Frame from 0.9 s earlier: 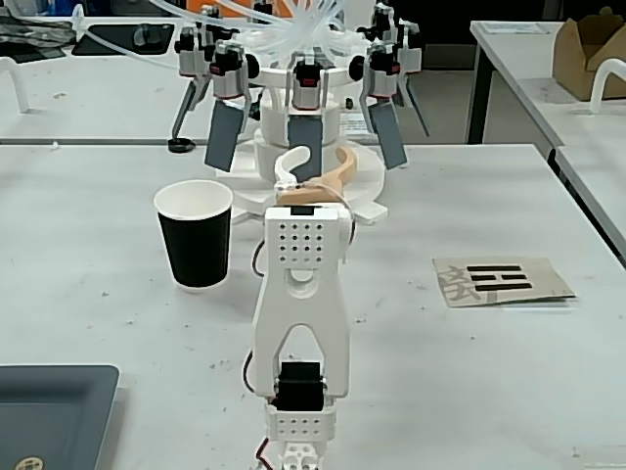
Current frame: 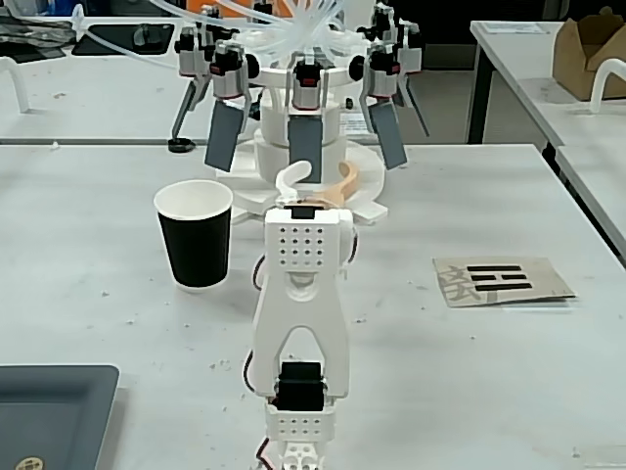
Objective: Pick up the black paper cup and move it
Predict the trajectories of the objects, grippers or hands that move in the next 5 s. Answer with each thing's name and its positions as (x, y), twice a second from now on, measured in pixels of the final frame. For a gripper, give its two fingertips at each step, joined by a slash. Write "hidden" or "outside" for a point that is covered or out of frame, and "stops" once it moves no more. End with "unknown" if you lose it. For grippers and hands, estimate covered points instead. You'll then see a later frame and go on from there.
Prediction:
robot gripper: (306, 166)/(344, 166) (285, 187)/(345, 184) (264, 207)/(345, 201) (235, 228)/(341, 215) (195, 245)/(319, 220) (166, 253)/(299, 220) (154, 245)/(282, 212) (141, 238)/(265, 204) (127, 231)/(246, 198) (115, 232)/(235, 200) (126, 223)/(231, 202)

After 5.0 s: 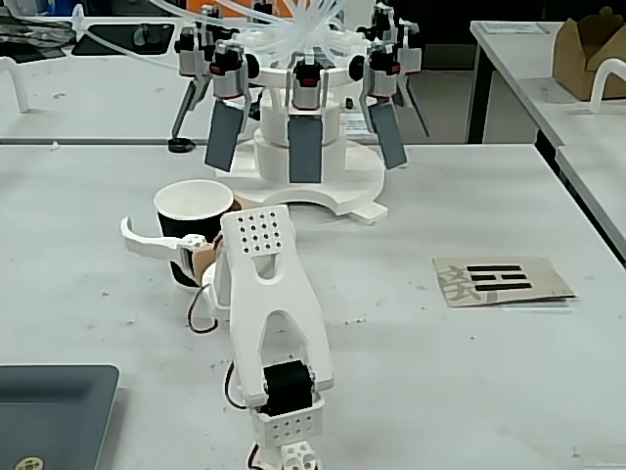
black paper cup: (195, 234) (199, 232) (203, 230) (207, 224) (216, 215) (234, 209) (255, 210) (284, 218) (298, 209) (304, 193) (306, 186)
robot gripper: (126, 223)/(231, 202) (147, 218)/(231, 202) (168, 213)/(231, 202) (174, 205)/(233, 197) (182, 197)/(242, 188) (200, 193)/(262, 181) (222, 195)/(284, 183) (253, 201)/(316, 193) (266, 191)/(329, 185) (275, 172)/(336, 168) (278, 164)/(337, 162)

